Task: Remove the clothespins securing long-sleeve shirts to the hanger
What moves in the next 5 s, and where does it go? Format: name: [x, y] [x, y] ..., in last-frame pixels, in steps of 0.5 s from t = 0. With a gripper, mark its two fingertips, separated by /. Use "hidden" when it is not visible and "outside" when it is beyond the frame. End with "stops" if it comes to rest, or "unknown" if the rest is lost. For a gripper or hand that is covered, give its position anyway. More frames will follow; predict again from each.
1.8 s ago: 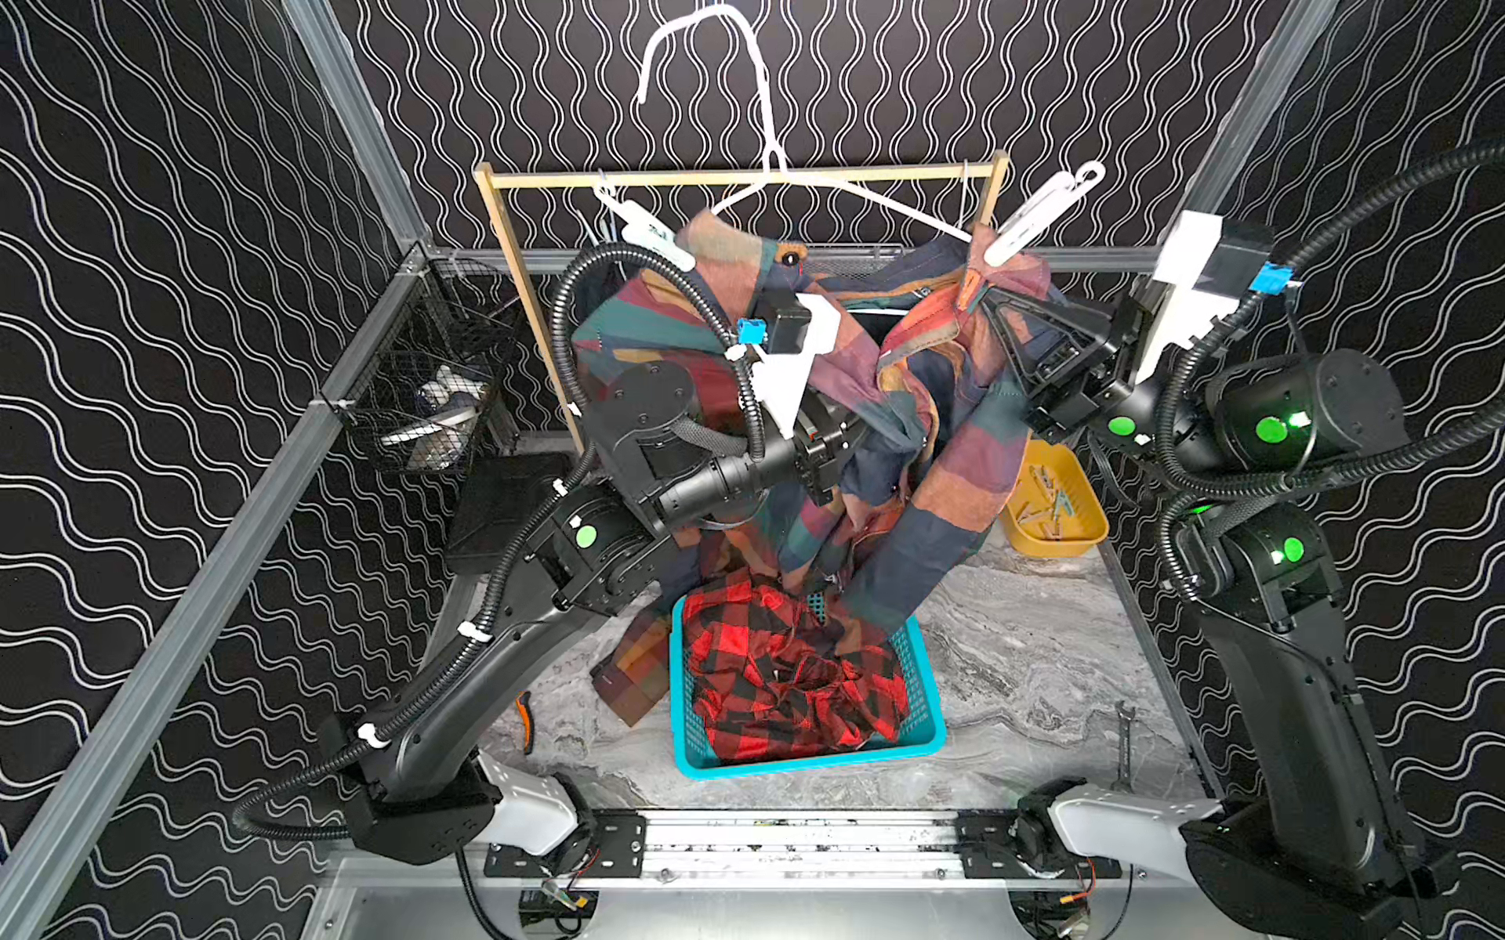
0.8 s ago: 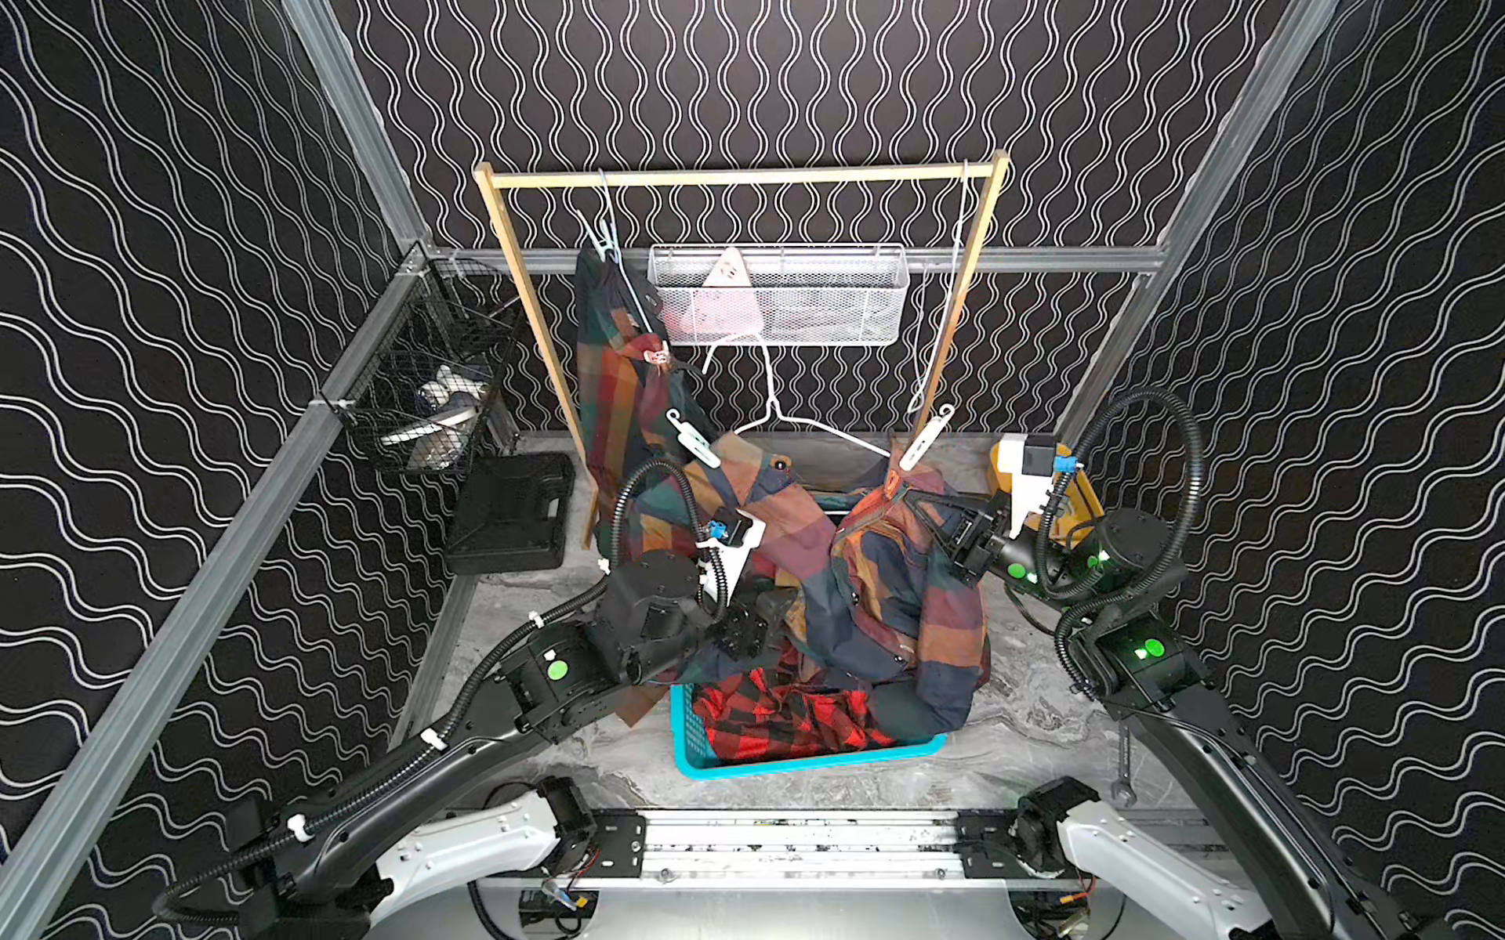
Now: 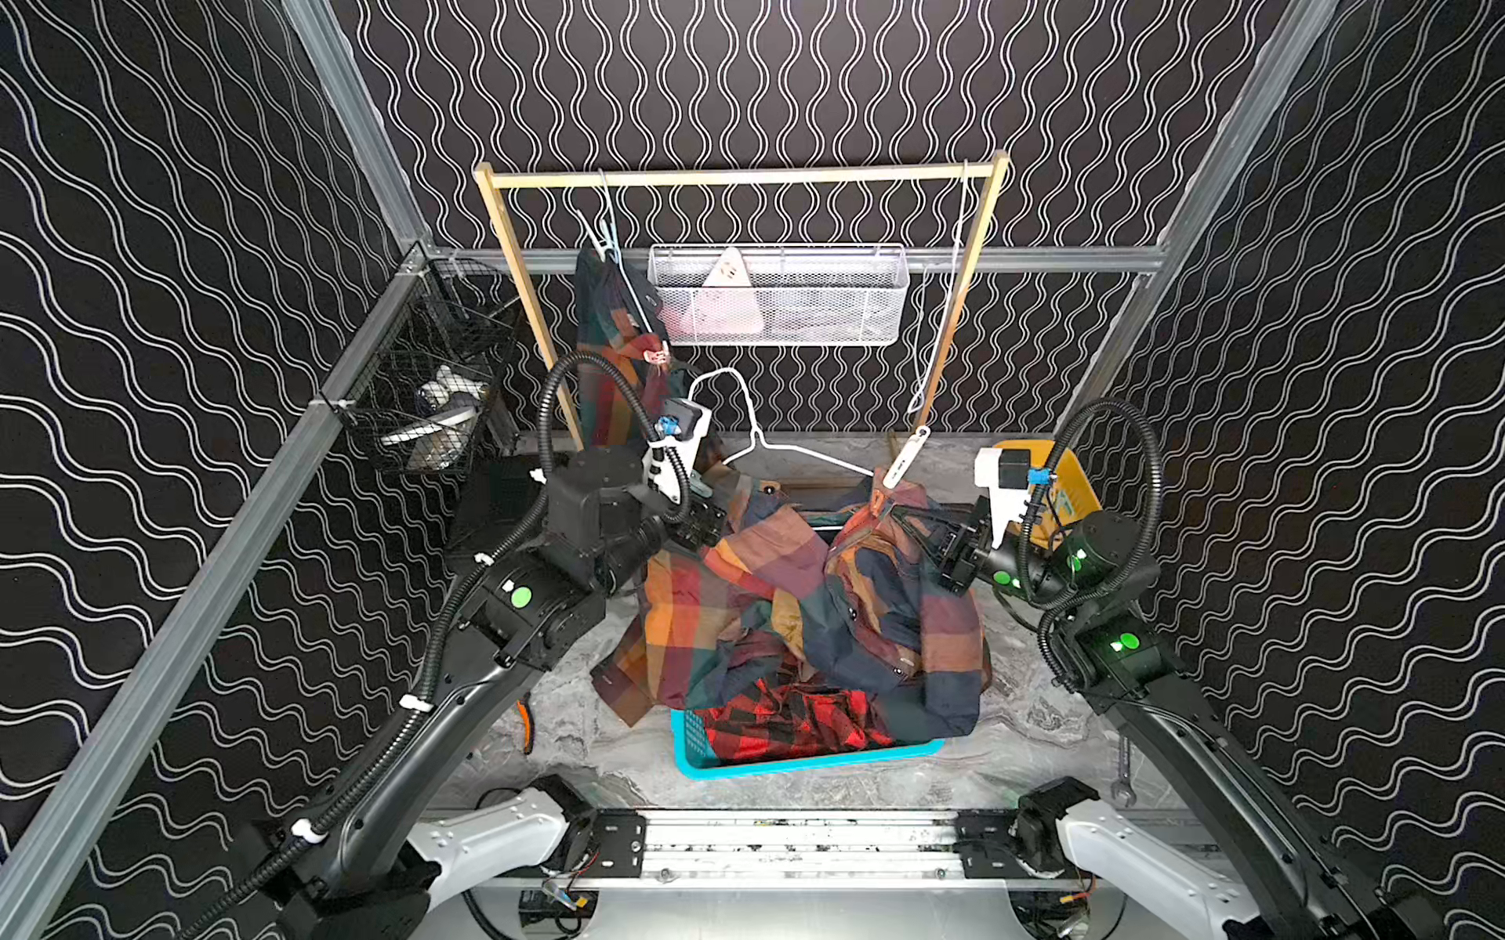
white wire hanger: [778, 475] [769, 486] [762, 488] [750, 490] [755, 502] [763, 514] stops
white clothespin: [905, 458] [896, 461] [887, 453] [868, 443] [876, 460] [892, 479] [898, 486] [900, 475] [938, 451] [1018, 452] [1046, 489]
robot's left gripper: [683, 449]/[741, 478] [708, 441]/[758, 473] [746, 471]/[748, 473] [733, 480]/[736, 483] [738, 485]/[741, 488] [752, 490]/[755, 494] stops
robot's right gripper: [895, 507]/[895, 507] [887, 513]/[888, 512] [883, 506]/[883, 505] [893, 513]/[902, 503] [903, 502]/[913, 473] [895, 500]/[901, 466] [890, 490]/[893, 455] [889, 471]/[888, 462] [925, 439]/[927, 435] [1018, 448]/[1023, 449] [1069, 477]/[1073, 481]

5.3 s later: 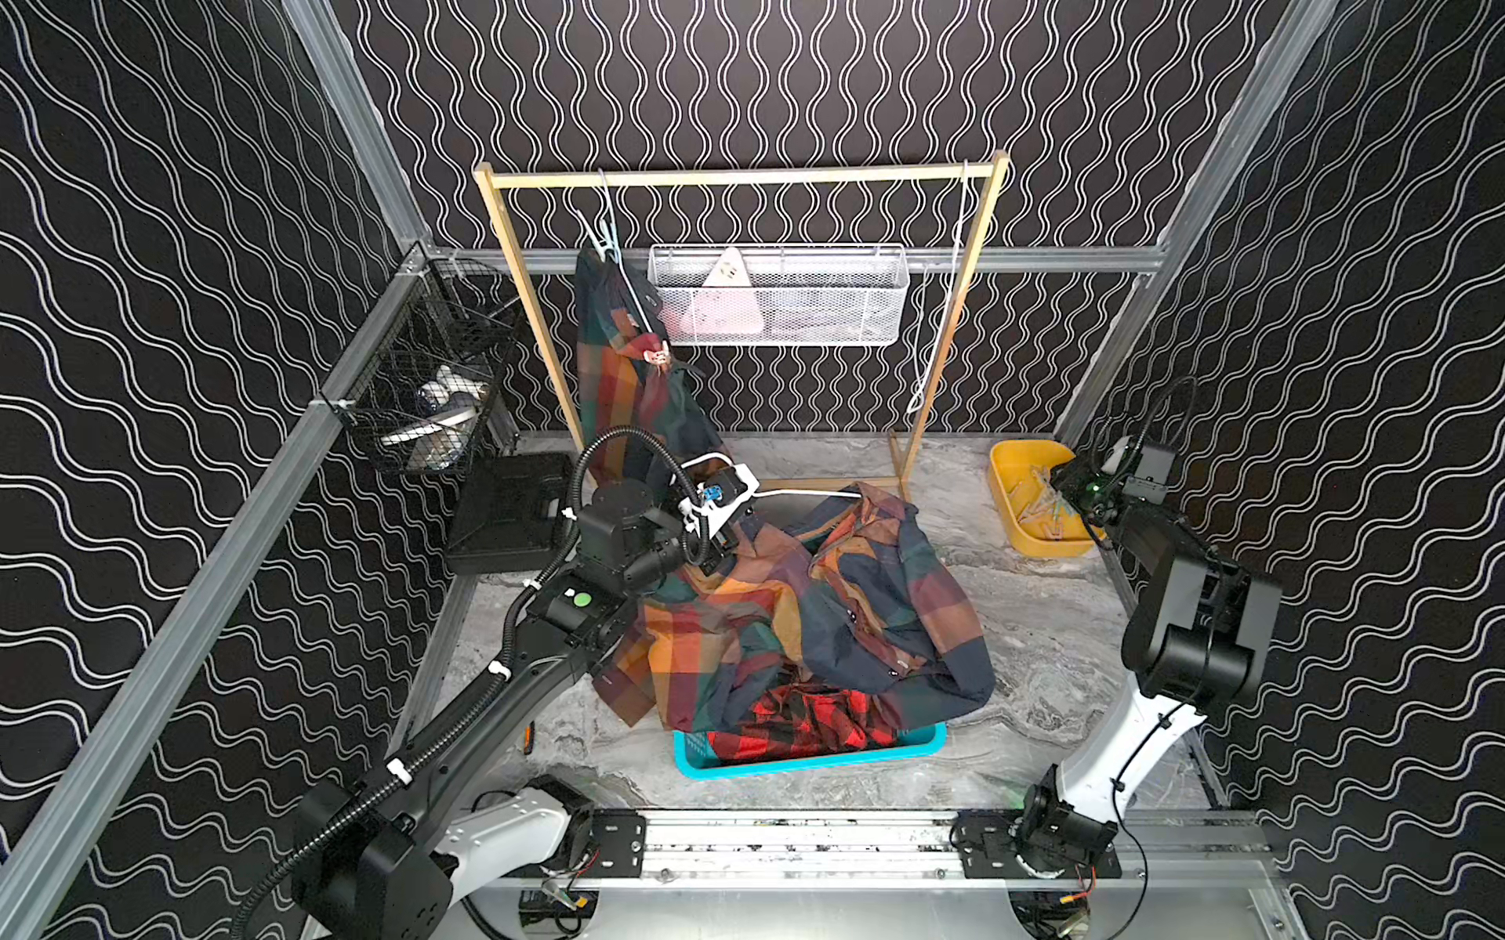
white wire hanger: [767, 517] [767, 517] [769, 522] [774, 526] [788, 510] [825, 489] [821, 497] [813, 505] [807, 511] [780, 548] [793, 554]
pale mint clothespin: hidden hidden hidden hidden hidden [741, 461] [729, 469] [716, 484] [715, 487] [706, 474] [740, 483]
robot's left gripper: [753, 494]/[756, 498] [754, 494]/[757, 498] [758, 499]/[760, 503] [763, 507]/[766, 511] [738, 464]/[770, 514] [679, 435]/[721, 485] [701, 446]/[728, 498] [717, 453]/[731, 495] [726, 470]/[728, 479] [705, 448]/[710, 458] [747, 459]/[754, 467]
robot's right gripper: [1055, 468]/[1074, 488] [1002, 446]/[1023, 457] [903, 498]/[919, 462] [841, 531]/[856, 498] [862, 530]/[863, 528] [898, 521]/[899, 519] [902, 525]/[903, 522] [888, 532]/[889, 529] [884, 527]/[885, 525] [852, 586]/[853, 585] [892, 572]/[921, 555]

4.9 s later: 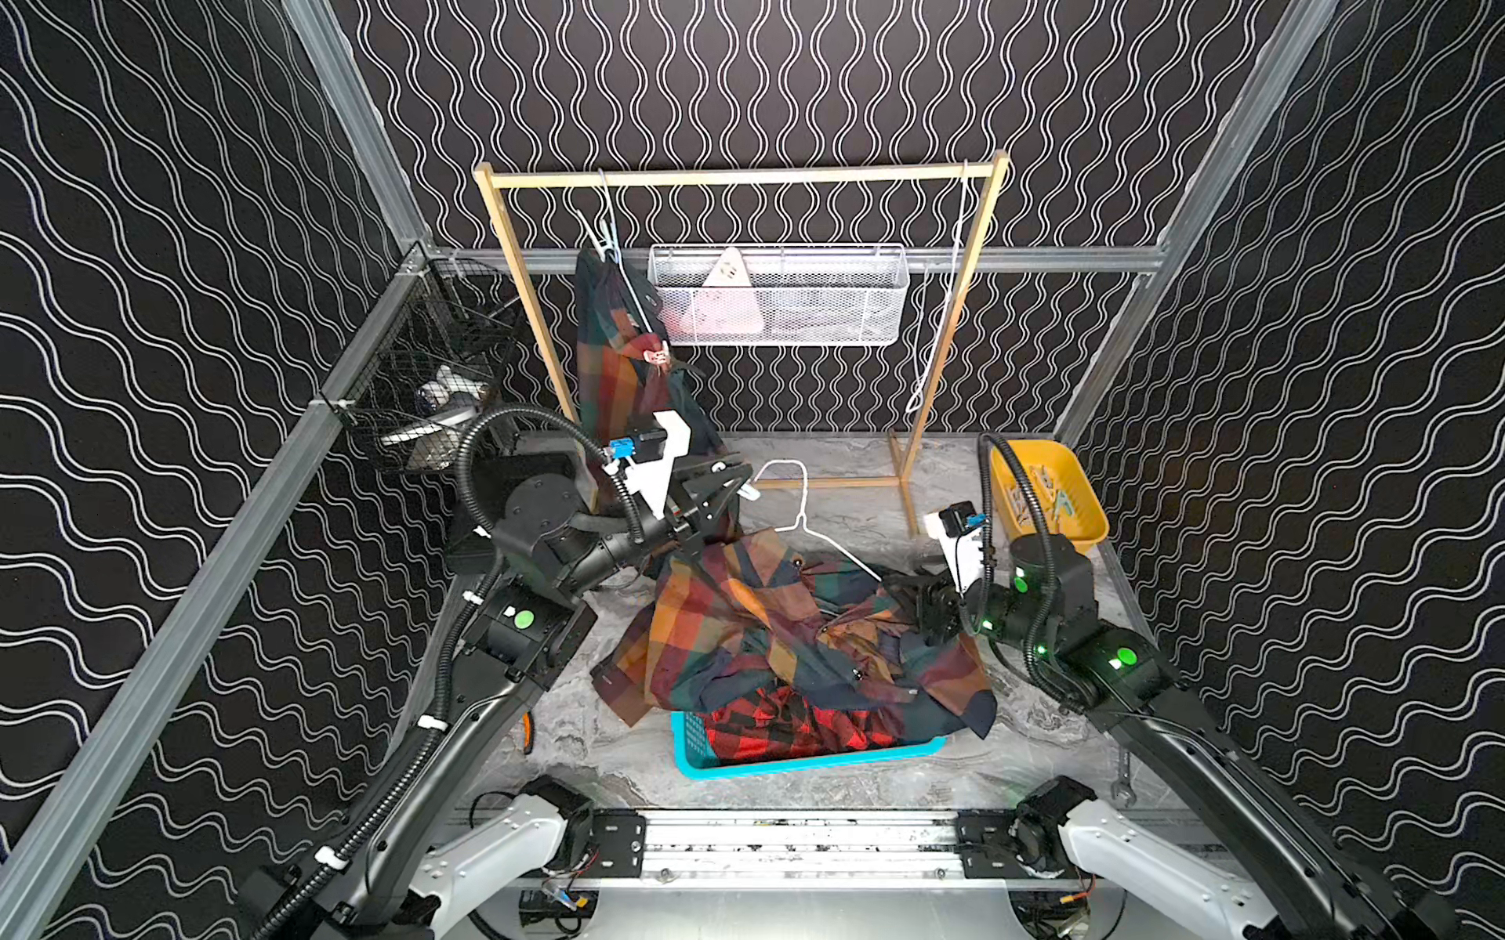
white wire hanger: [793, 552] [793, 568] [793, 575] stops
pale mint clothespin: [738, 484] [750, 476] [756, 477] [760, 475] [764, 454] [1018, 456] [1026, 476] [1030, 491] hidden hidden [1030, 496]
robot's left gripper: [742, 459]/[749, 467] [755, 452]/[763, 457] [759, 453]/[767, 458] [763, 455]/[771, 460] [736, 439]/[780, 469] [707, 429]/[767, 468] [716, 452]/[772, 491] [755, 497]/[799, 530] [790, 620]/[824, 649] [779, 678]/[814, 703] [773, 673]/[808, 698]
robot's right gripper: [884, 580]/[910, 564] [819, 527]/[849, 496] [768, 500]/[799, 464] [748, 486]/[768, 462] [771, 471]/[776, 465] [1007, 474]/[1013, 475] [1051, 494]/[1056, 498] [1045, 483]/[1070, 508] [967, 466]/[996, 478] [863, 531]/[888, 528] [799, 551]/[822, 544]

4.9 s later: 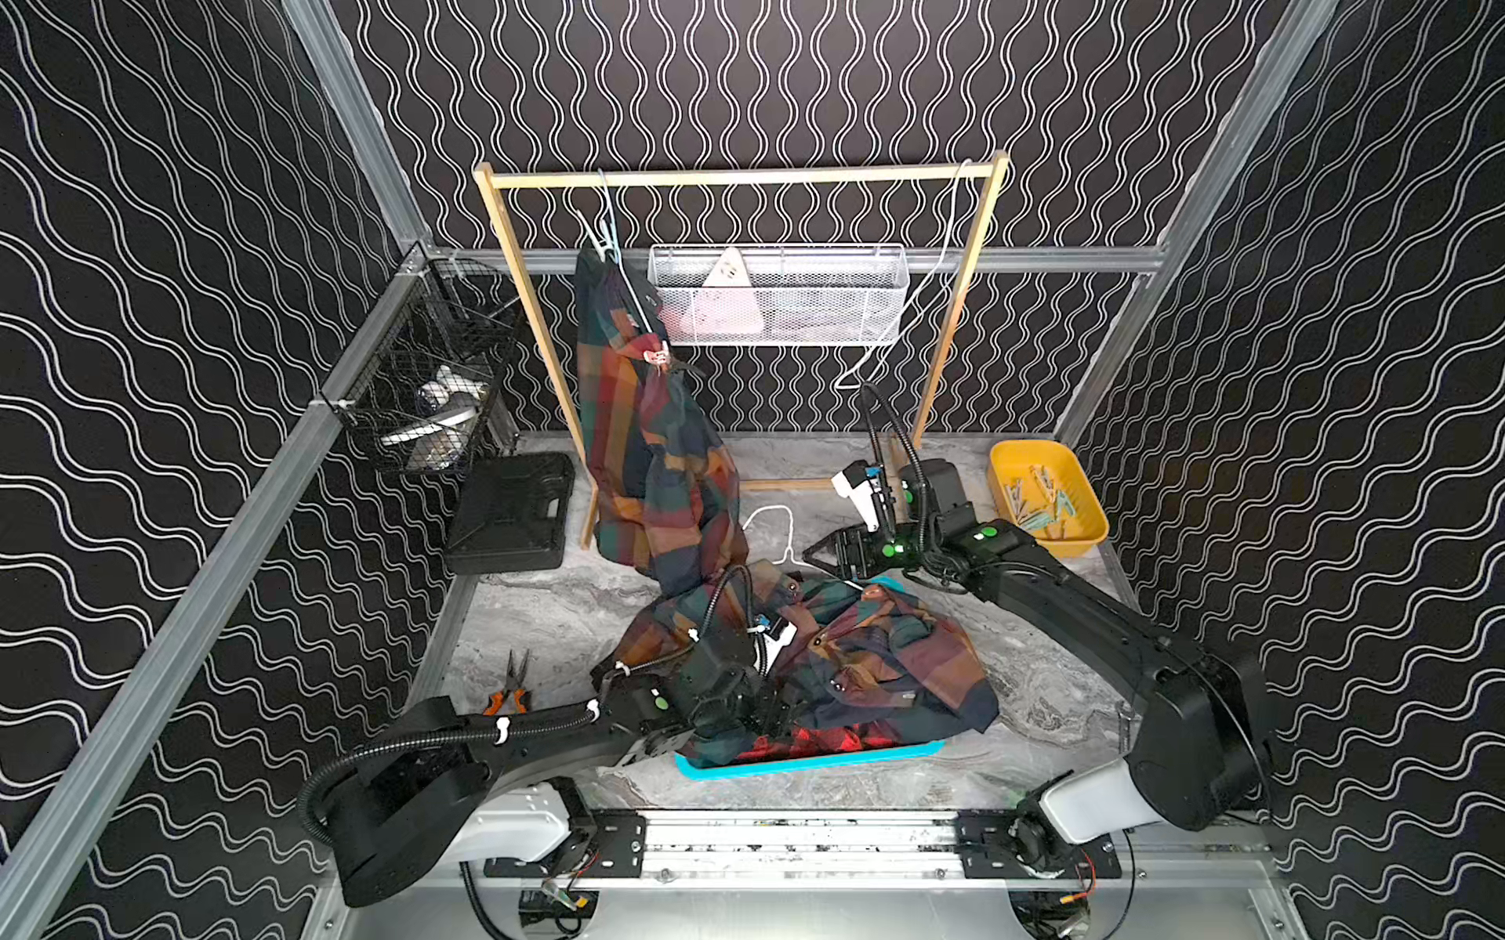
multicolour plaid shirt: [804, 656] [804, 656] [804, 656] [804, 649] [811, 642] [814, 623] [823, 611] [823, 606] [810, 605] [804, 616] [802, 632]
white wire hanger: [790, 583] [785, 579] [781, 576] [781, 559] [818, 552] [868, 531] [882, 515] [887, 512] [885, 512] [877, 508] [870, 508]
robot's left gripper: [774, 674]/[809, 699] [771, 672]/[806, 698] [769, 669]/[805, 697] [763, 649]/[802, 679] [759, 588]/[807, 625] [696, 483]/[741, 512] [734, 527]/[755, 549] [719, 518]/[720, 520] [644, 507]/[646, 507] [644, 566]/[646, 566] [649, 542]/[691, 551]
robot's right gripper: [805, 556]/[828, 548] [780, 555]/[802, 551] [768, 547]/[775, 546] [774, 530]/[775, 530] [823, 521]/[824, 520] [887, 505]/[888, 504] [910, 487]/[911, 485] [916, 485]/[917, 483] [929, 505]/[930, 503] [934, 496]/[935, 494] [926, 491]/[927, 489]

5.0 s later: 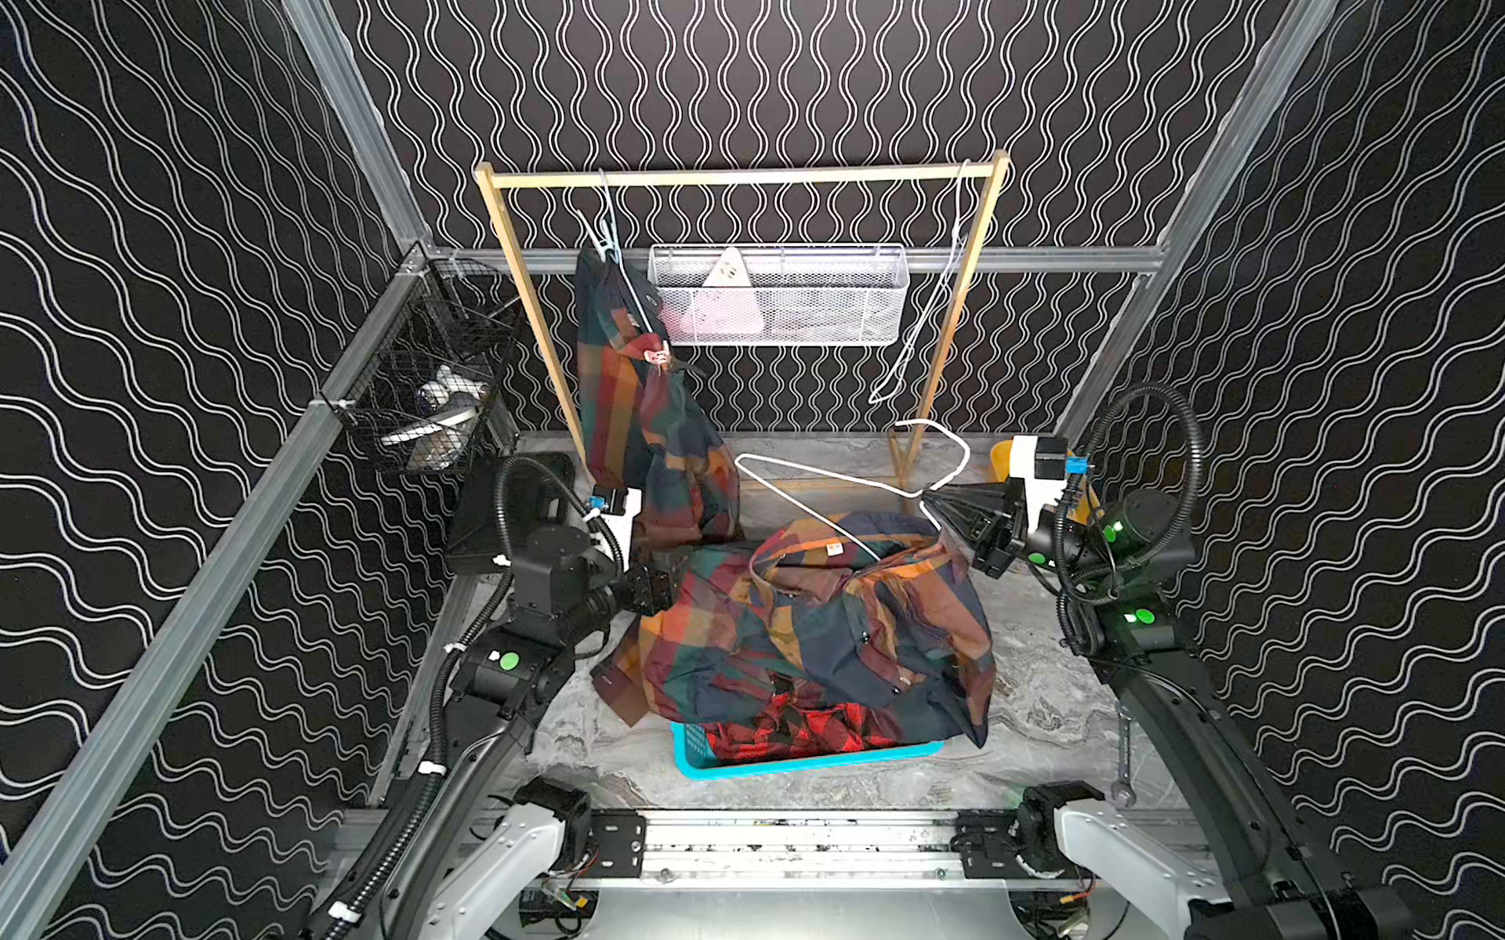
multicolour plaid shirt: [802, 632] [802, 632] [802, 632] [804, 636] [804, 637] [804, 640] [790, 647] [771, 656] [781, 651] stops
white wire hanger: [870, 508] [856, 522] [848, 520] [832, 484] [777, 416] [764, 389] [748, 372] [728, 368] [742, 378] [761, 382] [777, 390]
robot's left gripper: [649, 542]/[691, 551] [724, 486]/[753, 519] [753, 517]/[754, 519] [735, 495]/[737, 499] [681, 455]/[684, 458] [671, 433]/[675, 435] [653, 431]/[657, 433] [639, 434]/[643, 436] [659, 439]/[662, 441] stops
robot's right gripper: [926, 491]/[927, 489] [913, 507]/[913, 505] [903, 503]/[903, 500] [903, 514]/[914, 496] [925, 537]/[952, 537] [918, 613]/[938, 618] [817, 617]/[818, 616] [778, 681]/[780, 681] [799, 625]/[831, 606] [879, 544]/[905, 518] [911, 485]/[935, 453]

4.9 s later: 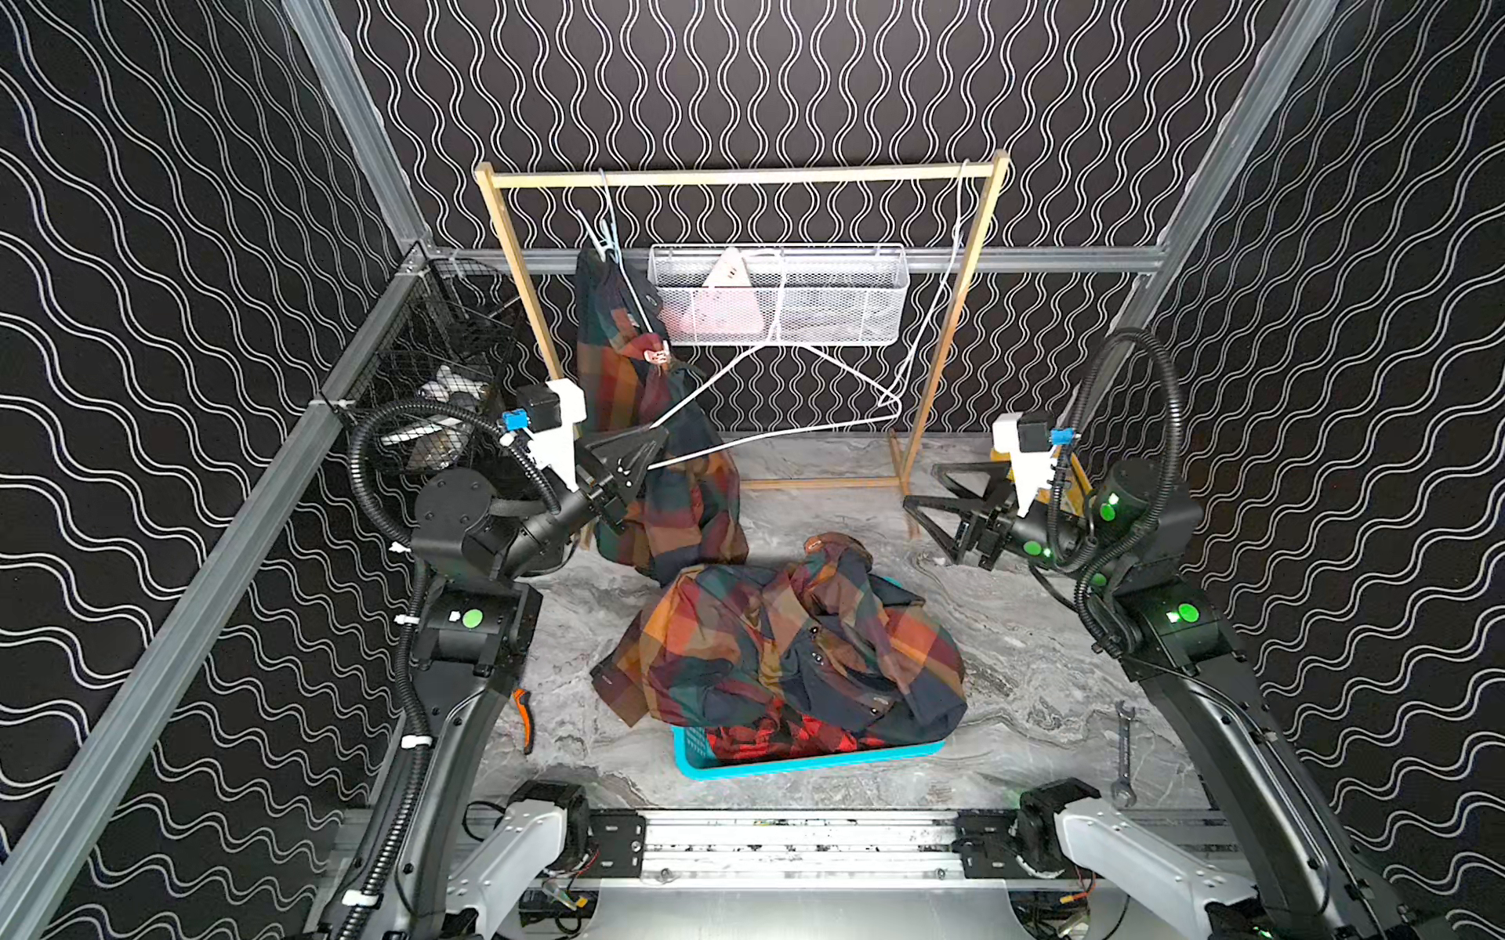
white wire hanger: [771, 383] [801, 417] [819, 435] [838, 414] [861, 359] [857, 294] [850, 249] [845, 267] [846, 283] stops
robot's left gripper: [660, 429]/[663, 431] [683, 456]/[685, 460] [690, 455]/[692, 458] [686, 439]/[697, 461] [583, 392]/[653, 415] [541, 409]/[619, 415] [543, 416]/[621, 423] [544, 417]/[622, 424] [542, 417]/[620, 425] [523, 424]/[604, 425] [515, 435]/[596, 433]
robot's right gripper: [907, 499]/[933, 471] [933, 461]/[957, 431] [911, 480]/[922, 446] [914, 476]/[914, 474] [981, 440]/[982, 439] [926, 366]/[928, 365] [914, 319]/[915, 319] [895, 348]/[897, 348] [890, 379]/[923, 372] [763, 435]/[799, 413] [669, 391]/[710, 372]

